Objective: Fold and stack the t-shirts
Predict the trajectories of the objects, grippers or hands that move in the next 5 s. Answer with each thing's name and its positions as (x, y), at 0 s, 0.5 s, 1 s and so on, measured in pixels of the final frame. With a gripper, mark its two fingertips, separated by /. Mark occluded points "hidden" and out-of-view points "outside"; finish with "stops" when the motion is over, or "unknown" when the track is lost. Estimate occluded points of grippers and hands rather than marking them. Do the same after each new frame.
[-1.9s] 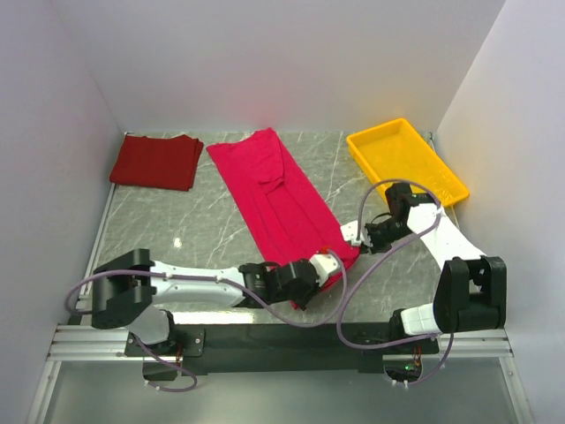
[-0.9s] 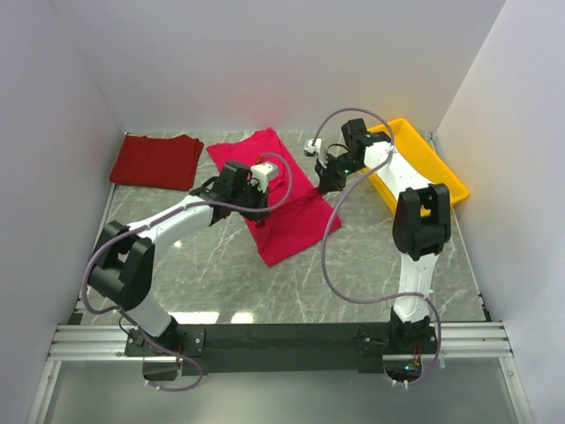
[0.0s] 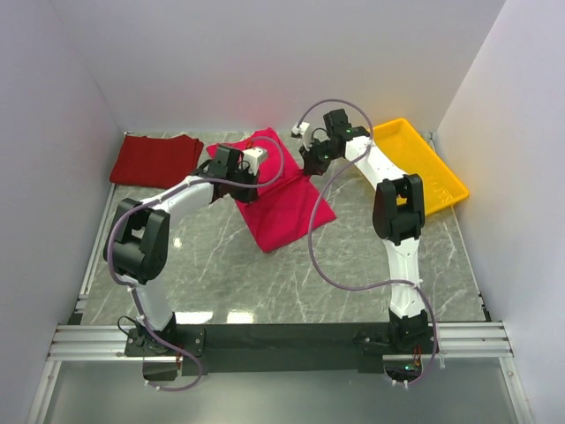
robot's left gripper: (257, 198)/(257, 198) (254, 189)/(254, 189) (251, 188)/(251, 188) (251, 188)/(251, 188) (251, 188)/(251, 188) (237, 176)/(246, 179) (226, 177)/(236, 177) (235, 203)/(243, 199) (234, 205)/(242, 200) (236, 207)/(242, 204) (238, 202)/(238, 202)
robot's right gripper: (303, 174)/(303, 174) (302, 169)/(302, 169) (300, 170)/(300, 170) (299, 168)/(299, 168) (298, 168)/(298, 168) (295, 170)/(303, 160) (300, 173)/(308, 166) (299, 190)/(306, 186) (311, 200)/(317, 196) (313, 206)/(319, 202) (317, 209)/(323, 205)

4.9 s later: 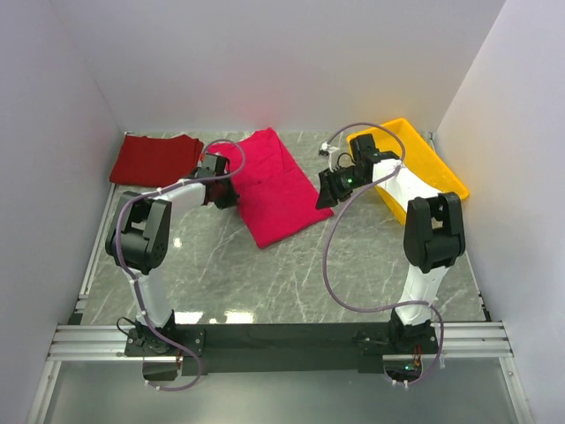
bright pink t-shirt: (271, 185) (271, 185) (271, 185) (275, 190) (287, 200) (298, 211) (307, 220) stops
robot's left gripper: (238, 203)/(238, 203) (238, 189)/(239, 189) (222, 193)/(237, 190) (208, 201)/(228, 192) (206, 242)/(219, 229) (210, 249)/(222, 236) (246, 270)/(262, 261) (289, 267)/(306, 284) (291, 274)/(300, 293) (302, 279)/(302, 279) (302, 282)/(302, 282)
robot's right gripper: (316, 208)/(322, 204) (321, 218)/(327, 214) (327, 214)/(332, 210) (323, 211)/(334, 210) (324, 214)/(327, 215) (346, 246)/(346, 246) (369, 250)/(386, 244) (374, 273)/(372, 246) (380, 252)/(379, 224) (379, 267)/(376, 239) (371, 269)/(363, 244)

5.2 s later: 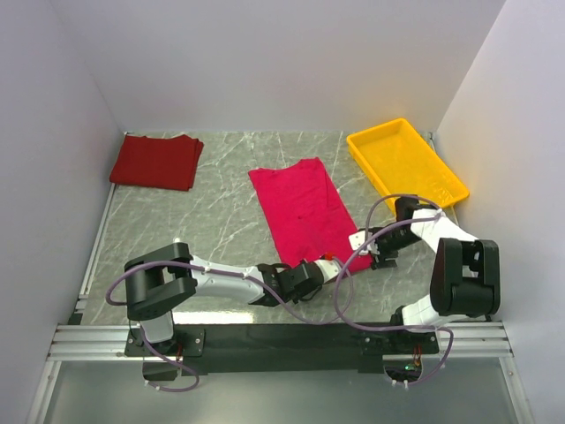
bright pink t-shirt: (309, 223) (307, 223) (306, 223) (306, 223) (306, 223) (305, 223) (304, 214) (303, 205) (303, 198) (300, 197) (298, 196)
robot's left gripper: (301, 283)/(301, 283) (302, 283)/(302, 283) (302, 285)/(302, 285) (302, 286)/(302, 286) (302, 286)/(302, 286) (303, 289)/(303, 289) (298, 263)/(298, 263) (285, 218)/(285, 218) (270, 196)/(270, 196) (261, 192)/(261, 192) (261, 188)/(261, 188)
robot's right gripper: (371, 267)/(364, 247) (369, 267)/(361, 245) (370, 278)/(364, 261) (369, 276)/(365, 261) (366, 269)/(364, 259) (365, 261)/(365, 261) (365, 236)/(365, 236) (345, 186)/(345, 186) (329, 162)/(329, 162) (319, 162)/(319, 162) (315, 157)/(315, 157)

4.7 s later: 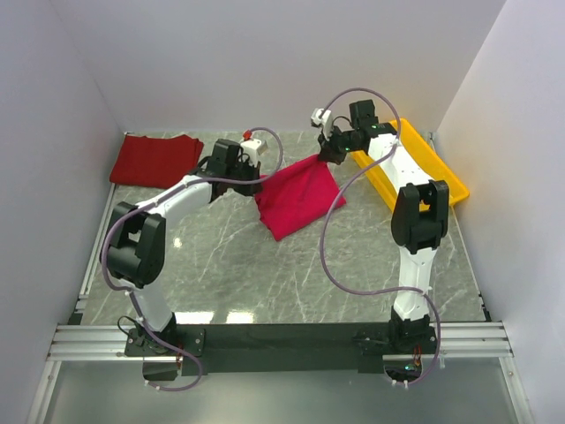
bright pink t-shirt: (299, 196) (297, 196) (296, 196) (296, 195) (296, 195) (296, 195) (296, 195) (295, 197) (295, 206) (297, 220) (298, 233)
robot's left gripper: (262, 189)/(262, 189) (259, 189)/(259, 189) (229, 159)/(255, 161) (251, 208)/(262, 204) (256, 212)/(268, 205) (261, 228)/(270, 222) (269, 227)/(275, 222) (276, 227)/(276, 227) (276, 235)/(276, 235) (263, 258)/(266, 257) (247, 228)/(255, 225)
robot's right gripper: (318, 158)/(318, 158) (313, 158)/(313, 158) (306, 155)/(319, 144) (326, 179)/(333, 175) (335, 195)/(344, 192) (337, 195)/(346, 192) (335, 195)/(346, 193) (335, 203)/(346, 202) (339, 208)/(339, 208) (348, 249)/(354, 248) (343, 205)/(345, 204)

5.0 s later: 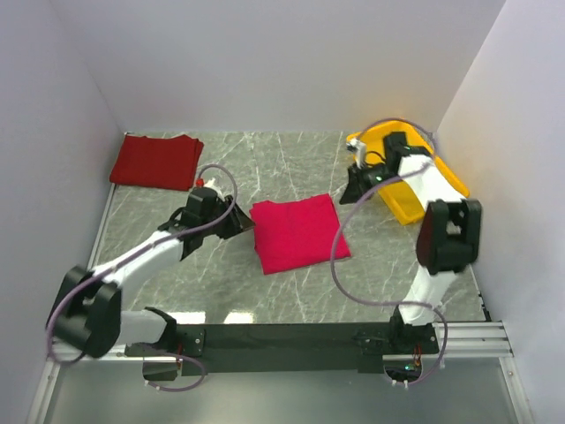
bright pink t-shirt: (298, 233) (298, 232) (297, 232) (297, 231) (297, 231) (297, 231) (297, 231) (301, 230) (289, 224) (257, 209) (219, 180)
robot's left gripper: (248, 228)/(255, 224) (270, 209)/(272, 208) (263, 212)/(264, 211) (253, 204)/(258, 200) (228, 199)/(237, 194) (237, 254)/(252, 243) (260, 241)/(276, 230) (273, 239)/(280, 234) (266, 234)/(266, 234) (232, 200)/(232, 200) (204, 155)/(204, 155)
robot's right gripper: (339, 203)/(340, 202) (312, 205)/(312, 205) (321, 200)/(321, 200) (327, 197)/(327, 197) (338, 182)/(345, 179) (345, 223)/(355, 214) (349, 228)/(359, 219) (352, 226)/(363, 218) stops

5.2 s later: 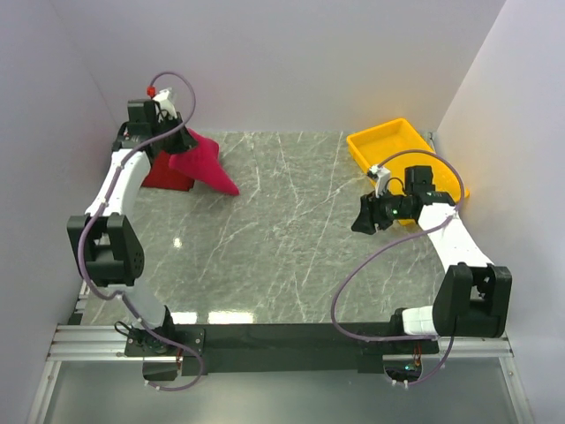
bright pink t-shirt: (200, 162) (203, 134) (187, 129) (168, 161) (167, 163) (167, 163) (185, 154) (240, 159) (289, 229) (288, 255) (288, 251)
robot's left gripper: (197, 143)/(197, 143) (196, 115)/(196, 115) (177, 110)/(177, 110) (153, 155)/(153, 155) (141, 173)/(141, 173) (140, 173)/(140, 173) (150, 150)/(150, 150) (242, 124)/(242, 124) (280, 248)/(280, 248) (266, 265)/(266, 265) (267, 251)/(267, 251)
robot's right gripper: (352, 227)/(362, 221) (350, 228)/(360, 223) (350, 227)/(360, 222) (350, 228)/(360, 224) (350, 228)/(360, 223) (348, 229)/(358, 224) (346, 230)/(356, 224) (348, 226)/(359, 219) (357, 223)/(368, 216) (338, 252)/(345, 239) (323, 253)/(334, 250)

